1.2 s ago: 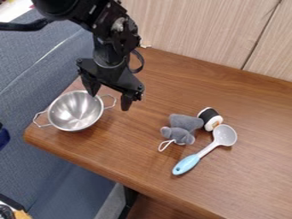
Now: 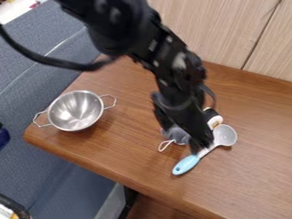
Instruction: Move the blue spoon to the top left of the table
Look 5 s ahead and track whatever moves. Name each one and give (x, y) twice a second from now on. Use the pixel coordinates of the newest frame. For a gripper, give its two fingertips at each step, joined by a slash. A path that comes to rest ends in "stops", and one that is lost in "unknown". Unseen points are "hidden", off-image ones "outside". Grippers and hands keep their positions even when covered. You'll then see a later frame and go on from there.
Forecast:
spoon with blue handle: (208, 149) (208, 149) (208, 149) (209, 152) (212, 156) (213, 152) (207, 115) (186, 80) (165, 76) (160, 83) (159, 84)
gray plush toy: (182, 129) hidden hidden hidden hidden (188, 124) stops
toy sushi roll: (210, 119) (210, 119) (212, 118) (214, 116) stops
black robot gripper: (166, 130)/(194, 153) (173, 153)/(196, 177) (175, 160)/(196, 183) (181, 160)/(198, 179) (188, 166)/(199, 179) (192, 163)/(199, 173) (185, 130)/(193, 139) (167, 93)/(176, 100) (150, 89)/(159, 93) (144, 88)/(157, 94) (141, 79)/(159, 87)

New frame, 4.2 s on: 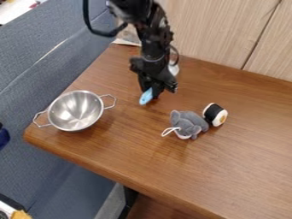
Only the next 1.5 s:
black robot gripper: (146, 94)/(155, 98) (143, 85)/(158, 91) (139, 76)/(160, 84) (136, 67)/(163, 78)

